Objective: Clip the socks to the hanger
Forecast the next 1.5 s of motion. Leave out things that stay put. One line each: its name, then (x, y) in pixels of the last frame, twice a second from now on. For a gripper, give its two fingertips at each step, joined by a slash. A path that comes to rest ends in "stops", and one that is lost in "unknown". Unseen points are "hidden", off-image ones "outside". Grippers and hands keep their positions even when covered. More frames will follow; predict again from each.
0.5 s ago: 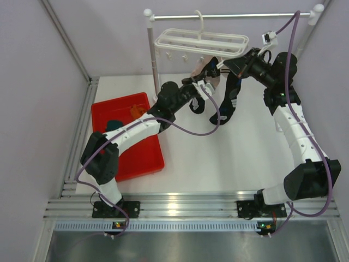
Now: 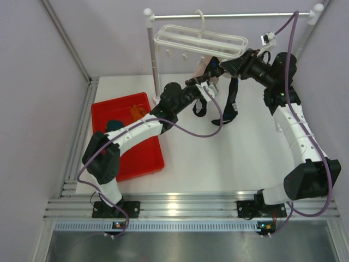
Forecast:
black patterned sock: (206, 87) (208, 96) (208, 98) (208, 99)
pale pink sock: (206, 70) (201, 70) (200, 72) (199, 73)
robot's left gripper: (209, 74)/(210, 76) (199, 74)/(211, 91) (164, 93)/(181, 102) (128, 113)/(147, 117)
robot's right gripper: (222, 63)/(228, 63) (234, 58)/(241, 59) (243, 51)/(256, 53) (246, 100)/(264, 93)

